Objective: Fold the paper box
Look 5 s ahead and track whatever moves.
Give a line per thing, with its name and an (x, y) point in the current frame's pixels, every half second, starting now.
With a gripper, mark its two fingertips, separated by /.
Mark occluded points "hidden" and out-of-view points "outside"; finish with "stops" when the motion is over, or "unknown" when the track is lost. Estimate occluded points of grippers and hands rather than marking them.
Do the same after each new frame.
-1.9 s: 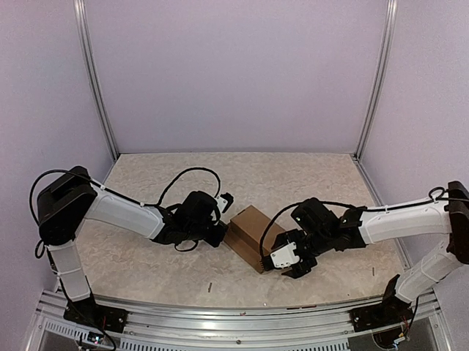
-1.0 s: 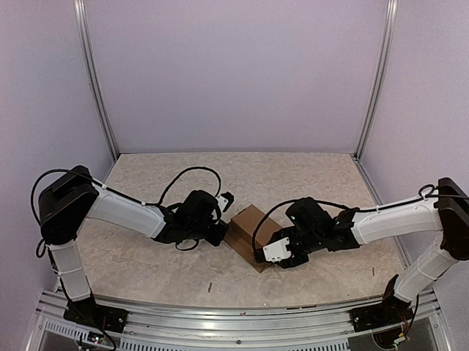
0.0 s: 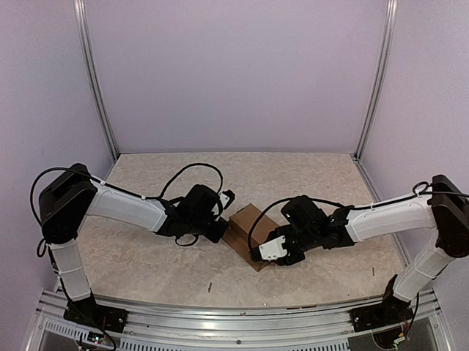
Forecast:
robot's left gripper: (224, 226)/(224, 227) (225, 225)/(225, 225) (225, 224)/(225, 224) (226, 222)/(227, 222) (231, 219)/(231, 219) (231, 219)/(231, 219) (232, 218)/(232, 218) (237, 216)/(237, 216) (223, 217)/(227, 221) (242, 262)/(248, 274) (250, 258)/(257, 268)

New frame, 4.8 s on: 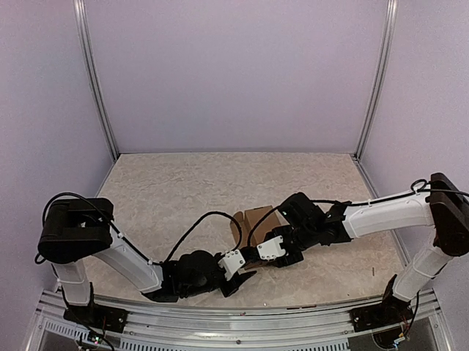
robot's left gripper: (249, 261)/(255, 272) (240, 259)/(249, 272) (254, 261)/(260, 273) (254, 265)/(258, 272) (257, 267)/(258, 268) (256, 265)/(256, 266) (258, 262)/(259, 263) (258, 261)/(259, 262) (264, 258)/(264, 258) (263, 252)/(266, 256) (237, 226)/(247, 237)
robot's right gripper: (268, 264)/(263, 248) (273, 265)/(267, 247) (282, 244)/(280, 226) (283, 241)/(284, 224) (280, 242)/(281, 225) (279, 241)/(280, 224) (279, 239)/(280, 222) (278, 239)/(279, 221) (277, 239)/(278, 222) (278, 242)/(278, 225) (280, 239)/(279, 220)

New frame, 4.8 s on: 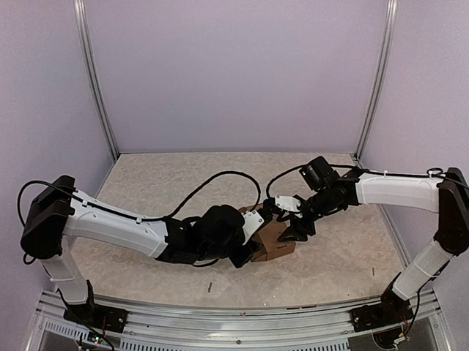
brown cardboard box: (265, 232) (265, 232) (265, 232) (265, 232) (265, 232) (264, 232) (263, 232) (263, 231) (263, 231) (265, 232) (270, 244)
robot's left gripper: (253, 237)/(262, 247) (212, 205)/(223, 212) (231, 201)/(239, 207) (232, 204)/(238, 208) (241, 207)/(242, 208) (237, 211)/(238, 211) (236, 215)/(236, 216) (233, 219)/(233, 219) (228, 218)/(234, 221) (232, 221)/(235, 222) (236, 233)/(237, 233)
robot's right gripper: (279, 240)/(278, 221) (278, 233)/(278, 214) (268, 219)/(272, 202) (265, 217)/(269, 201) (264, 223)/(268, 207) (264, 223)/(267, 208) (263, 223)/(267, 208) (263, 222)/(267, 207) (264, 222)/(267, 206) (264, 220)/(268, 203) (257, 213)/(264, 197)

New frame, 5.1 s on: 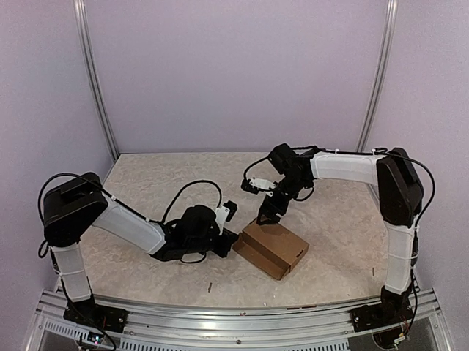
brown cardboard box: (271, 248) (275, 258) (273, 262) stops
robot's left gripper: (237, 237)/(237, 237) (234, 247)/(241, 251) (237, 253)/(238, 253) (238, 257)/(239, 258) (237, 258)/(239, 259) (236, 261)/(238, 262) (236, 253)/(243, 256) (238, 259)/(241, 260) (237, 258)/(240, 260) stops
robot's right gripper: (259, 223)/(265, 207) (261, 237)/(265, 223) stops

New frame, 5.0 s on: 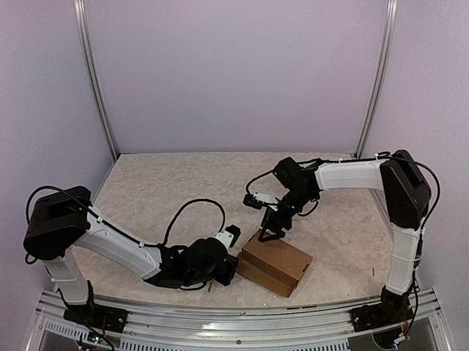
brown cardboard box: (274, 262) (275, 262) (275, 263) (275, 266) (275, 269) (279, 263) (282, 261) (283, 260) (286, 259) stops
robot's left gripper: (237, 260)/(237, 261) (238, 261)/(238, 261) (239, 259)/(239, 259) (239, 258)/(240, 258) (240, 256)/(241, 256) (242, 243)/(246, 246) (239, 248)/(247, 253) (237, 276)/(244, 281) (253, 270)/(260, 276) (256, 264)/(263, 272) (260, 258)/(268, 267)
robot's right gripper: (261, 240)/(264, 226) (262, 240)/(264, 226) (261, 241)/(263, 227) (261, 244)/(262, 231) (258, 249)/(258, 236) (267, 239)/(269, 227) (275, 227)/(278, 216) (300, 237)/(303, 223) (304, 251)/(303, 239) (302, 254)/(301, 247) (300, 255)/(299, 248)

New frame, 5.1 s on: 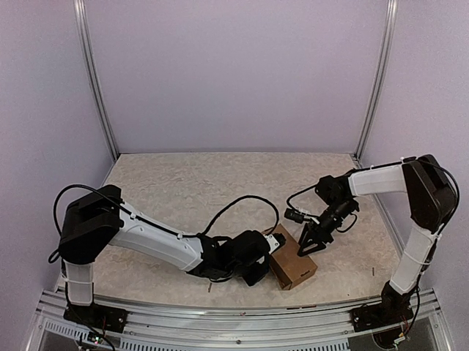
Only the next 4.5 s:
brown cardboard box: (286, 257) (283, 259) (281, 262) (280, 260) (280, 252) (281, 245) (280, 244) stops
robot's left gripper: (260, 258)/(268, 267) (251, 265)/(257, 273) (259, 291)/(262, 297) (272, 283)/(275, 289) (273, 261)/(276, 266) (256, 265)/(259, 270) (266, 274)/(268, 278) (271, 266)/(272, 270) (268, 263)/(268, 267) (250, 249)/(253, 257)
robot's right gripper: (299, 255)/(298, 249) (295, 256)/(295, 250) (297, 258)/(297, 250) (306, 264)/(305, 256) (305, 253)/(305, 247) (309, 246)/(309, 239) (316, 246)/(315, 243) (303, 256)/(303, 252) (303, 259)/(302, 256) (306, 241)/(305, 235)

